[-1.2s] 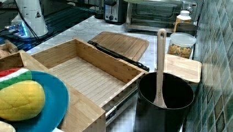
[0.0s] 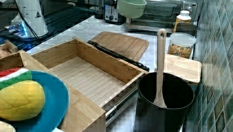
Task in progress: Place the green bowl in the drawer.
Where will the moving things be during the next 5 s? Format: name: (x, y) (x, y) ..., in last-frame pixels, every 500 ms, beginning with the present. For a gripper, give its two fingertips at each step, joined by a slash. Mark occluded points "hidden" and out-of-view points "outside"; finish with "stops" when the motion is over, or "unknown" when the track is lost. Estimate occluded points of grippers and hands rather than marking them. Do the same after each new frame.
green bowl: (131, 7) (117, 18) (102, 30) (88, 41) (83, 51) (80, 61) (77, 70) (76, 74) stops
robot gripper: (121, 4)/(119, 4) (107, 15)/(105, 16) (93, 27)/(90, 27) (79, 39)/(76, 39) (74, 50)/(71, 49) (72, 60)/(69, 59) (69, 70)/(67, 68) (70, 74)/(63, 69) (73, 75)/(60, 65) (75, 76)/(61, 65) (74, 76)/(61, 65)

